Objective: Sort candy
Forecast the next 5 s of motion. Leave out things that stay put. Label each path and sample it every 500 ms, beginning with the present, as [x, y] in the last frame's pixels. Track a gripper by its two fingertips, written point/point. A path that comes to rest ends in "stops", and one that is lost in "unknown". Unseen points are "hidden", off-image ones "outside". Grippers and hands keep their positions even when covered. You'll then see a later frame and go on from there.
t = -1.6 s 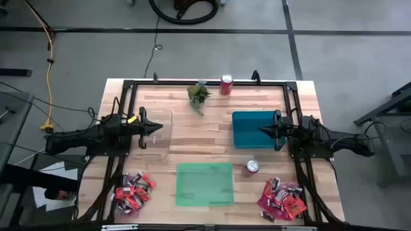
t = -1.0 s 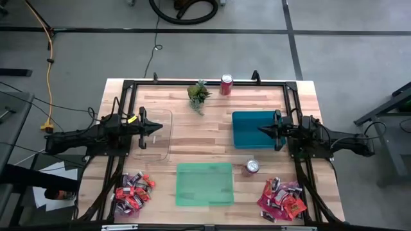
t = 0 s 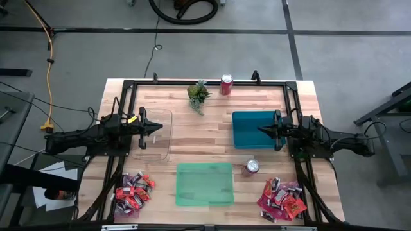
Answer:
red wrapped candy: [290, 202] [290, 202] [290, 202] [290, 202] [290, 202] [290, 202] [290, 202] hidden hidden hidden [262, 141]
robot's right gripper: [257, 128]/[257, 128] [257, 128]/[257, 128] [257, 128]/[257, 128] [257, 128]/[257, 128] [262, 122]/[262, 122] [271, 138]/[270, 138] [284, 179]/[286, 173] [288, 196]/[291, 190] [287, 208]/[286, 200] [286, 206]/[286, 203] [271, 172]/[271, 172]

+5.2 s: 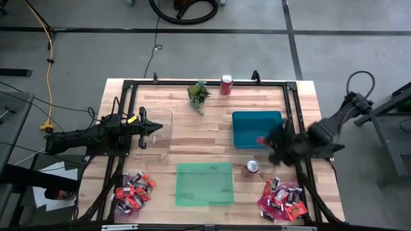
red wrapped candy: [262, 141] hidden hidden hidden [242, 128] stops
robot's left gripper: [163, 126]/[163, 126] [163, 126]/[163, 126] [163, 126]/[163, 126] [163, 126]/[163, 126] [163, 126]/[163, 126] [163, 126]/[163, 126] [161, 125]/[161, 125] [156, 121]/[155, 122] [146, 187]/[142, 191] [147, 196]/[143, 200] [148, 194]/[144, 198]
robot's right gripper: [264, 137]/[264, 137] [256, 127]/[256, 127] [242, 125]/[242, 125] [239, 125]/[239, 125] [241, 129]/[244, 122] [236, 140]/[237, 133] [234, 162]/[234, 157] [230, 153]/[231, 148] [233, 158]/[231, 151] [236, 163]/[235, 155] [237, 164]/[235, 155]

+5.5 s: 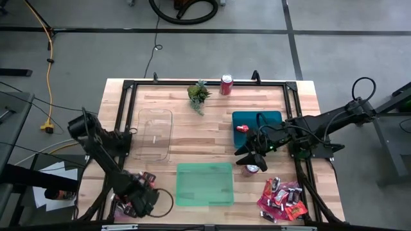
red and white wrapped candy: hidden [169, 163] [199, 124] [211, 121] [212, 120] [213, 119] [222, 118] [231, 117] hidden hidden hidden
robot's left gripper: [145, 198]/[145, 198] [174, 151]/[174, 151] [203, 118]/[203, 118] [212, 118]/[212, 118] [213, 117]/[213, 117] [213, 117]/[213, 117] [212, 115]/[213, 118] [182, 109]/[186, 119] [184, 122]/[187, 130] stops
robot's right gripper: [237, 163]/[235, 155] [234, 161]/[232, 152] [220, 133]/[222, 122] [213, 132]/[215, 121] [212, 126]/[216, 116] [210, 126]/[213, 119] [212, 124]/[212, 123] [248, 123]/[249, 123] [250, 137]/[250, 137] [245, 137]/[245, 137] [244, 138]/[245, 133]

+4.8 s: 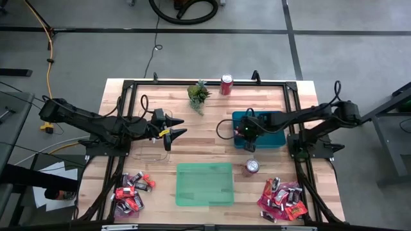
robot's left gripper: [184, 122]/[187, 129] [183, 120]/[185, 128] [182, 129]/[183, 137] [155, 175]/[149, 183] [159, 178]/[153, 185] [153, 178]/[147, 186] [150, 186]/[149, 186] [150, 184]/[149, 185] [151, 177]/[145, 185] stops
robot's right gripper: [242, 138]/[243, 136] [249, 134]/[250, 126] [246, 143]/[247, 137] stops

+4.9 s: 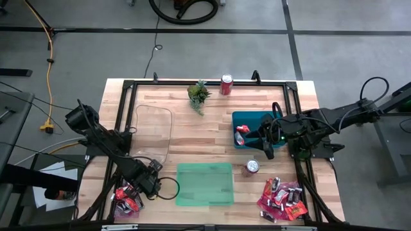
red wrapped candy: hidden hidden hidden hidden hidden hidden [173, 164] [204, 124] [211, 124] stops
clear plastic container: [152, 133] [159, 128] stops
robot's left gripper: [151, 179]/[145, 186] [149, 176]/[143, 183] [148, 183]/[140, 188] [150, 179]/[143, 184] [150, 176]/[143, 181] [149, 178]/[147, 179] [178, 161]/[178, 161] [207, 118]/[207, 119] [213, 122]/[213, 122] stops
robot's right gripper: [245, 145]/[246, 138] [245, 145]/[246, 138] [245, 145]/[246, 138] [245, 145]/[246, 137] [245, 145]/[246, 137] [245, 145]/[246, 137] [243, 143]/[244, 135] [223, 142]/[223, 133] [212, 133]/[214, 124] [214, 125]/[217, 115] [212, 127]/[214, 117]

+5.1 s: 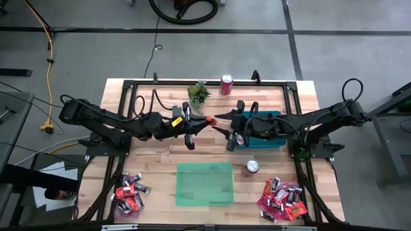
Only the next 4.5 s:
red wrapped candy: [211, 121] [212, 120] [253, 114] [259, 127] [256, 129] stops
robot's left gripper: [212, 119]/[212, 120] [211, 117]/[212, 122] [183, 111]/[187, 120] [177, 121]/[182, 128] [176, 115]/[181, 122] [178, 118]/[181, 126] [174, 118]/[177, 125] [175, 151]/[176, 160] [136, 185]/[134, 195] [128, 186]/[128, 195]
robot's right gripper: [212, 126]/[214, 117] [215, 122]/[215, 121] [258, 119]/[258, 119] [264, 136]/[264, 136] [256, 136]/[256, 136] [252, 136]/[255, 136] [246, 122]/[250, 121] [244, 121]/[245, 116] [239, 126]/[240, 121] [239, 126]/[240, 121]

